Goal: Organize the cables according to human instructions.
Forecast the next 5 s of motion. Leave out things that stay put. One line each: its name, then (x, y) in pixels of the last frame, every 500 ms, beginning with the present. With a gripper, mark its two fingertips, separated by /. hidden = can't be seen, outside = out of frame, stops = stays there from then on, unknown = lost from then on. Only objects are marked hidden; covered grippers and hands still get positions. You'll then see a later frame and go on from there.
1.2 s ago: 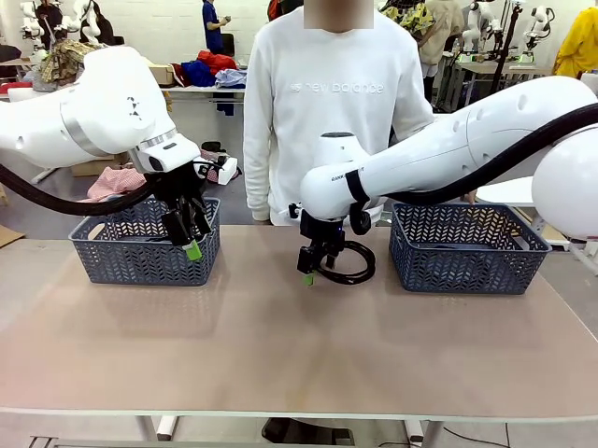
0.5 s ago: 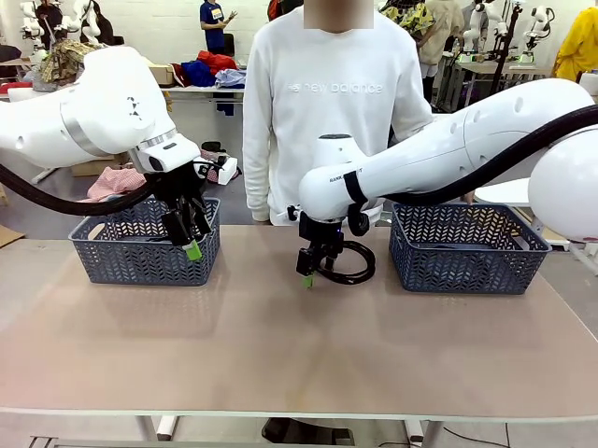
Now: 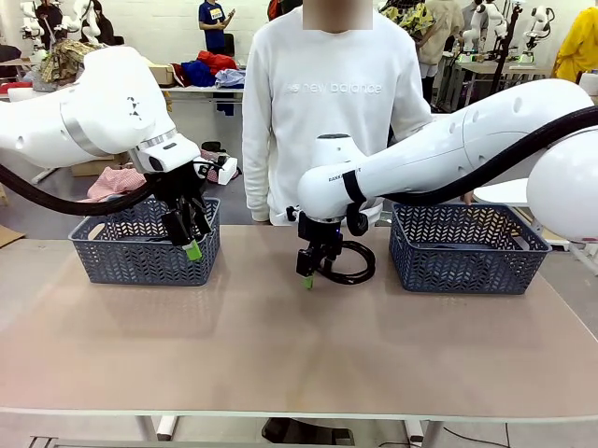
coiled black cable: (345, 262) (340, 264) (343, 253) (349, 239) (357, 223) (386, 208) (426, 208) (448, 213) (450, 213) (446, 247) (446, 254)
robot's right gripper: (328, 275)/(310, 287) (322, 279)/(315, 283) (320, 280)/(317, 282) (322, 269)/(319, 270) (350, 238)/(349, 240) (390, 225)/(391, 227) (433, 226)/(433, 228) (456, 231)/(456, 233) (455, 229)/(455, 232) (455, 221)/(457, 233) (457, 215)/(460, 231)

